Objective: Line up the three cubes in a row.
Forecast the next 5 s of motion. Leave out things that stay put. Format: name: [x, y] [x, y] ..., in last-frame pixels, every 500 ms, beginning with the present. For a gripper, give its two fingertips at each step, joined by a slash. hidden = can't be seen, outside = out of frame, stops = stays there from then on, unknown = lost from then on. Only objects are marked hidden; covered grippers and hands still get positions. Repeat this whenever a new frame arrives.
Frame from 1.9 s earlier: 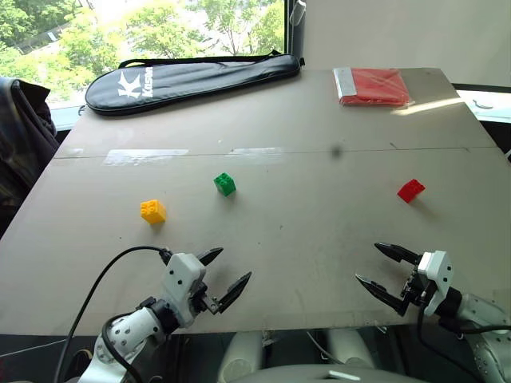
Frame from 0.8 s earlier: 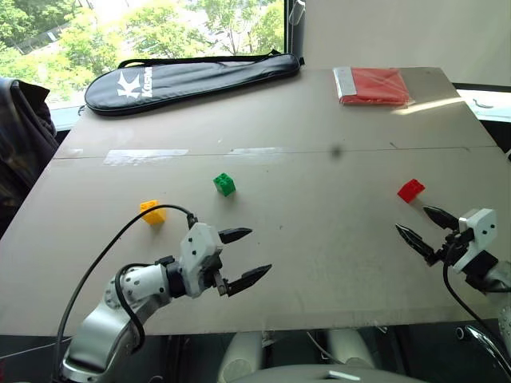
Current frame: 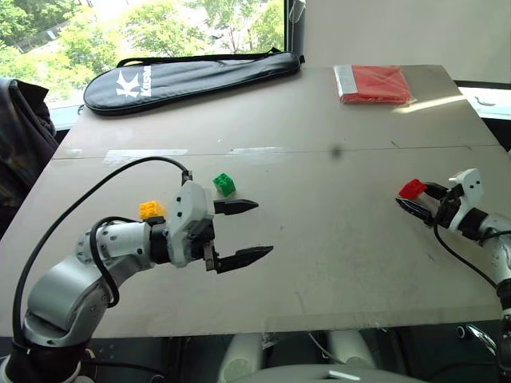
red cube: [412, 191] [400, 196] [375, 204] [350, 211] [345, 216] [346, 218] [346, 218] [350, 217] stops
left gripper: [259, 205]/[274, 247] [258, 207]/[273, 250] [254, 214]/[267, 258] [250, 220]/[260, 266] [251, 220]/[260, 267] [237, 204]/[258, 240] [216, 192]/[246, 201] [215, 181]/[246, 182] [220, 178]/[246, 177] [227, 177]/[249, 177] [243, 179]/[264, 183]
right gripper: [420, 184]/[395, 198] [403, 188]/[391, 197] [375, 194]/[369, 208] [347, 200]/[346, 220] [342, 197]/[343, 227] [347, 187]/[349, 224] [363, 178]/[356, 214] [369, 170]/[356, 205] [373, 171]/[361, 206] [375, 174]/[366, 210] [376, 176]/[366, 212]

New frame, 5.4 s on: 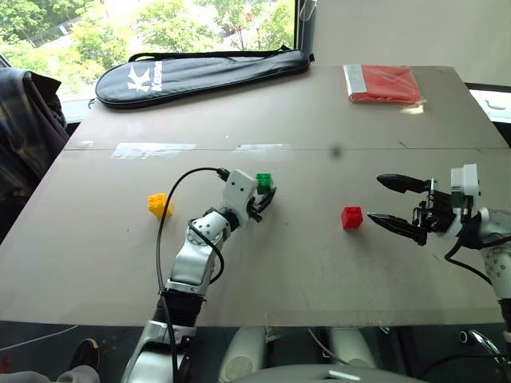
green cube: [263, 184] [301, 212] [311, 222] [310, 219] [311, 216] [313, 212] [318, 207] [315, 216] [314, 218] stops
left gripper: [255, 180]/[276, 188] [301, 203]/[308, 224] [316, 213]/[315, 235] [317, 204]/[313, 236] [315, 199]/[314, 232] [312, 196]/[316, 226] [317, 199]/[322, 217] [314, 211]/[316, 226] [314, 212]/[315, 228] [312, 203]/[315, 231] [287, 206]/[289, 241]
right gripper: [376, 178]/[366, 213] [381, 189]/[369, 225] [386, 197]/[372, 232] [386, 199]/[373, 234] [387, 199]/[374, 235] [388, 200]/[375, 235] [389, 198]/[375, 234] [388, 204]/[376, 240] [389, 208]/[378, 246] [390, 209]/[378, 247] [383, 199]/[375, 239]

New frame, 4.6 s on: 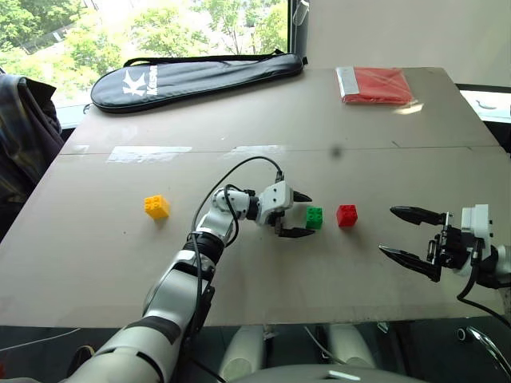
yellow cube: [156, 207] [148, 211] [157, 206] [159, 205] [161, 205] [184, 203] [258, 208] [283, 217] stops
left gripper: [312, 200]/[315, 231] [280, 207]/[282, 243] [188, 205]/[221, 217] [146, 210]/[186, 212] [146, 206]/[178, 205] [177, 202]/[199, 200] [258, 200]/[267, 215] [287, 208]/[290, 228] [287, 209]/[289, 228] [285, 207]/[287, 227] [279, 210]/[281, 238]
right gripper: [390, 209]/[378, 247] [382, 197]/[374, 237] [378, 199]/[378, 242] [386, 201]/[386, 246] [392, 197]/[389, 242] [393, 192]/[388, 237] [393, 194]/[387, 238] [397, 204]/[389, 248] [399, 206]/[392, 251] stops

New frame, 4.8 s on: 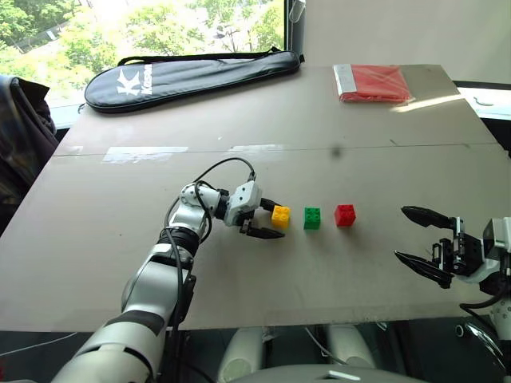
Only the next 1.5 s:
left gripper: [284, 207]/[285, 235] [270, 215]/[276, 243] [256, 222]/[266, 251] [242, 237]/[259, 265]
right gripper: [401, 208]/[394, 251] [400, 213]/[391, 253] [399, 219]/[388, 255] [395, 229]/[382, 263]

